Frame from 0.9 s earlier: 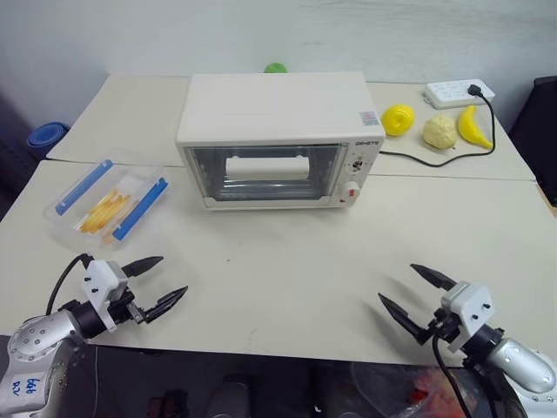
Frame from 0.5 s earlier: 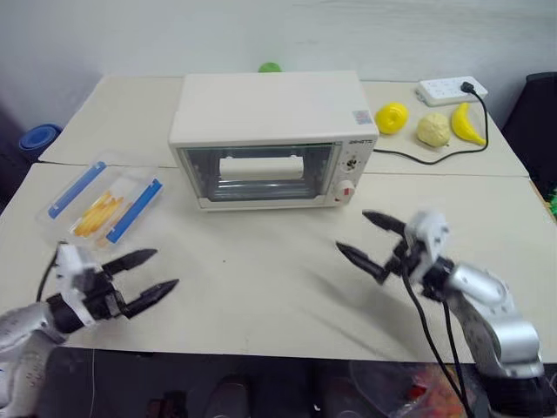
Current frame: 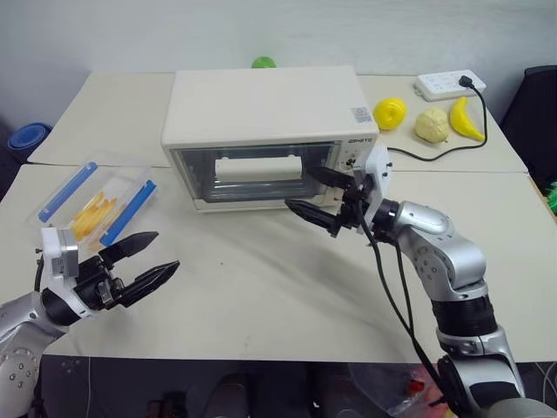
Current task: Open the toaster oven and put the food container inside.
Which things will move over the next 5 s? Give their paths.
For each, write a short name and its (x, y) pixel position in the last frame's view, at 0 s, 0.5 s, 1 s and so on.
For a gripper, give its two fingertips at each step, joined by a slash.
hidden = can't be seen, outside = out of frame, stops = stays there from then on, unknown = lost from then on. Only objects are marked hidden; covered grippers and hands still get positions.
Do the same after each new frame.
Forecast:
clear food container with blue clips: (93, 206) (93, 206) (93, 206) (98, 202) (98, 202) (98, 202) (98, 202) (96, 204) (115, 197) (97, 203) (97, 202)
glass toaster oven door with white handle: (256, 174) (259, 206) (257, 172) (259, 172) (262, 203) (266, 219) (264, 237) (261, 241) (275, 240) (263, 243) (260, 242)
left gripper: (158, 233)/(180, 261) (151, 227)/(172, 252) (173, 179)/(175, 181) (153, 209)/(155, 212) (151, 194)/(153, 197) (201, 196)/(202, 199) (214, 230)/(216, 233) (174, 237)/(177, 240) (9, 280)/(12, 284) (70, 200)/(73, 206) (62, 223)/(64, 227)
right gripper: (306, 170)/(285, 201) (297, 206)/(279, 249) (293, 222)/(283, 264) (301, 172)/(280, 207) (295, 209)/(278, 255) (298, 231)/(287, 275) (356, 240)/(336, 279) (336, 218)/(317, 262) (319, 201)/(301, 253) (317, 202)/(298, 253) (314, 203)/(294, 253)

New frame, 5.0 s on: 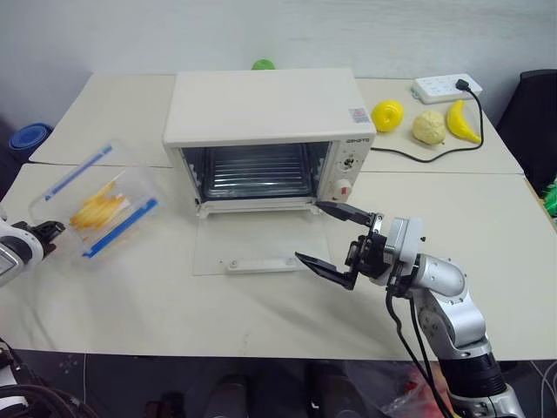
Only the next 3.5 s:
clear food container with blue clips: (97, 202) (89, 239) (237, 220) (248, 213) (259, 205) (266, 185) (262, 178) (258, 171)
left gripper: (62, 223)/(64, 227) (41, 235)/(43, 239) (191, 206)/(191, 210) (209, 218)/(210, 221) (227, 230)/(228, 233) (241, 226)/(242, 228) (211, 228)/(214, 248) (180, 230)/(187, 269)
right gripper: (314, 203)/(294, 253) (320, 209)/(303, 257) (338, 217)/(317, 259) (324, 223)/(310, 251) (310, 229)/(304, 243) (298, 223)/(297, 226) (309, 241)/(308, 244) (320, 259)/(320, 263)

